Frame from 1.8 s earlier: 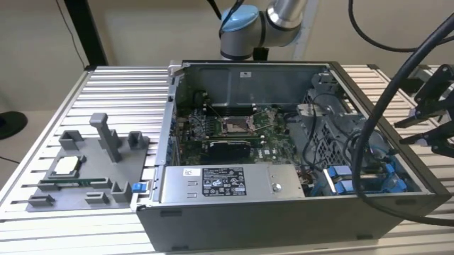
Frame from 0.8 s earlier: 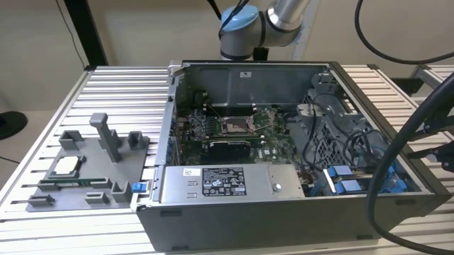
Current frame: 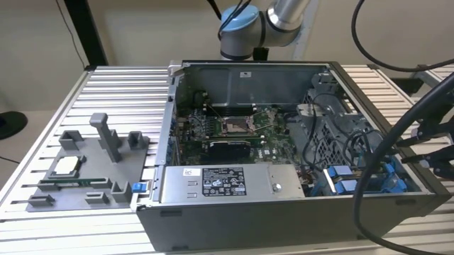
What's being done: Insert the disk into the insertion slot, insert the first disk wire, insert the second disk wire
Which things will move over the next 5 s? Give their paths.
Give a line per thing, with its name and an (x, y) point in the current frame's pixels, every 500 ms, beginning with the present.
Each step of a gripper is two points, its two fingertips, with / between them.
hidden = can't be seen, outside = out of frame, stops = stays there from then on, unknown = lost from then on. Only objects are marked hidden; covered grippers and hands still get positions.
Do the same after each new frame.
disk wire with black connector: (375, 147) (375, 147) (375, 147) (375, 147) (375, 147) (372, 145) (368, 143) (365, 142) (361, 140) (356, 139) (352, 140)
gripper: (404, 123)/(422, 176) (400, 123)/(417, 176) (398, 125)/(414, 177) (396, 125)/(412, 177) (396, 151)/(396, 151) (394, 150)/(394, 150) (391, 147)/(391, 147) (386, 145)/(386, 145) (379, 145)/(379, 145) (372, 144)/(372, 144) (365, 144)/(365, 144)

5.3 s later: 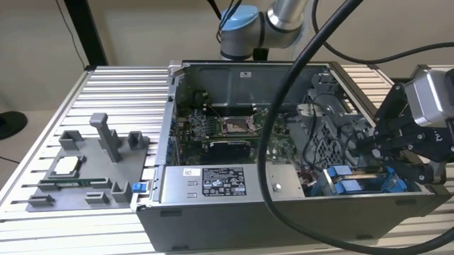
gripper: (363, 147)/(363, 147) (368, 156)/(368, 156) (372, 163)/(372, 163) (377, 169)/(377, 169) (377, 171)/(377, 171) (369, 165)/(369, 165) (364, 157)/(364, 157) stops

